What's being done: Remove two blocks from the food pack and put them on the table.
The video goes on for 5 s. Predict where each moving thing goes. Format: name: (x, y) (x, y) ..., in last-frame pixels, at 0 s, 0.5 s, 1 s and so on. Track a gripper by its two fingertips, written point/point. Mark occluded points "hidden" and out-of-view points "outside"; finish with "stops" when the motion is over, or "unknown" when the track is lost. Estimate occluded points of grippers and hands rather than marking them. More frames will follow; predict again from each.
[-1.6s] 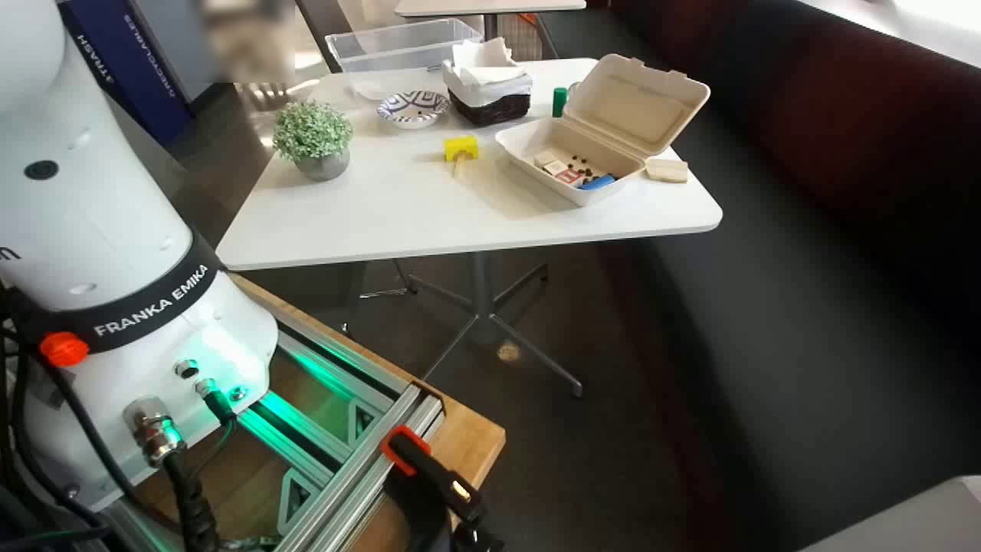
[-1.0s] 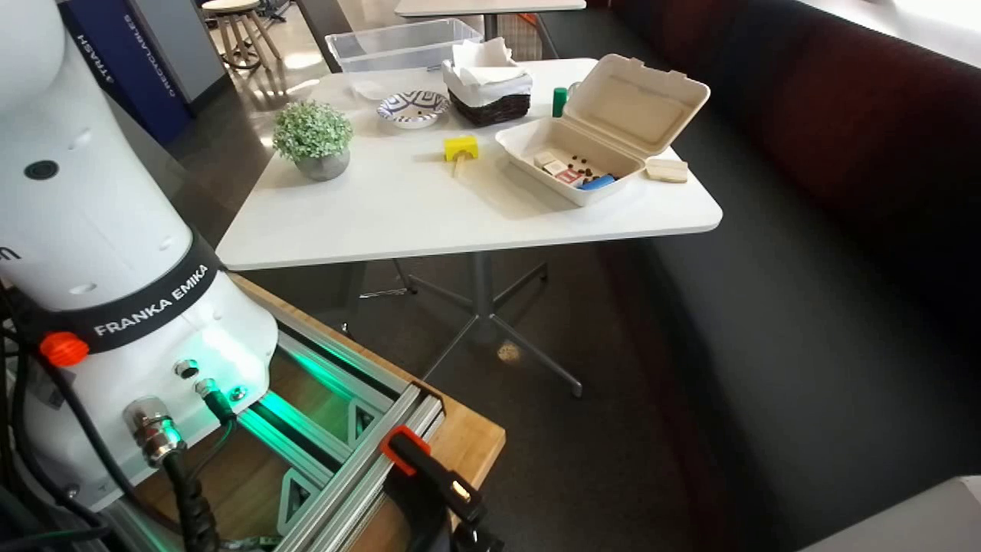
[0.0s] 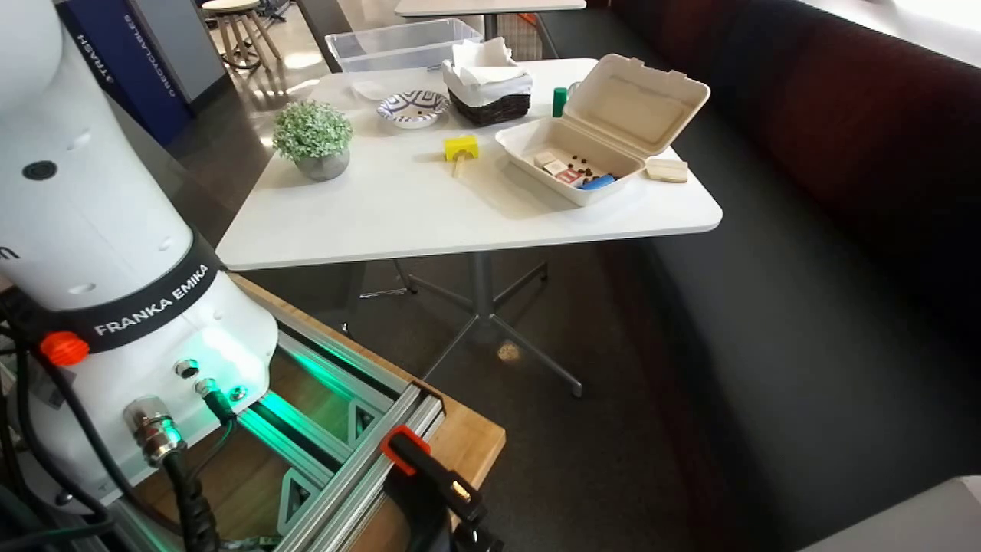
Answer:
gripper: outside outside (590, 75)/(541, 65) (592, 97)/(546, 86) (596, 114)/(551, 102) (598, 158)/(555, 144) (585, 180)/(557, 169) (578, 182)/(555, 171) (581, 179)/(561, 169) (585, 180)/(561, 168) (580, 174)/(544, 153)

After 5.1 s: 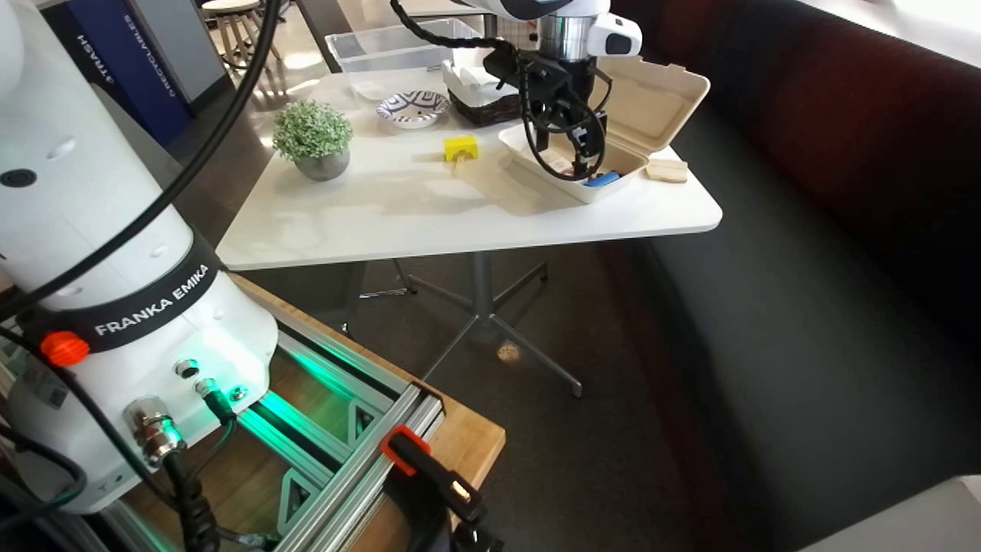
plain wooden cube: (550, 158) (550, 158) (550, 158) (550, 157) (550, 156) (550, 156) (547, 158) (547, 158) (525, 136) (502, 113) (472, 97)
wooden cube with green number: (561, 166) (561, 166) (561, 165) (561, 165) (561, 164) (560, 164) (558, 167) (558, 166) (538, 144) (517, 120) (490, 103)
gripper: (578, 172)/(543, 151) (577, 170)/(542, 148) (566, 169)/(533, 146) (566, 165)/(539, 148) (565, 165)/(542, 150) (568, 168)/(540, 150) (566, 178)/(533, 156) (563, 178)/(540, 163) (568, 163)/(544, 149) (549, 131)/(518, 119) (487, 105)/(447, 94)

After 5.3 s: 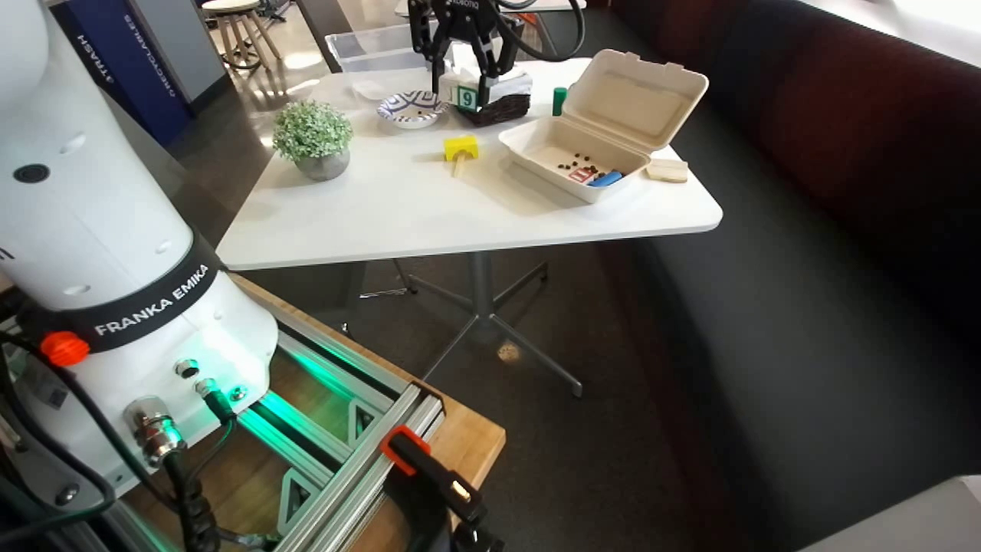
plain wooden cube: (449, 90) (445, 89) (424, 84) (441, 84) (463, 86) (486, 87) (498, 104) (508, 115) stops
wooden cube with green number: (468, 95) (463, 94) (443, 84) (458, 83) (480, 84) (501, 84) (512, 101) (521, 110) (527, 115) stops
gripper: (482, 105)/(442, 94) (478, 103)/(439, 93) (451, 91)/(412, 88) (484, 69)/(448, 75) (485, 69)/(448, 76) (510, 84)/(477, 93) (517, 103)/(490, 114) (527, 111)/(503, 122) (537, 99)/(502, 113) (554, 62)/(509, 71) (548, 25)/(494, 25)

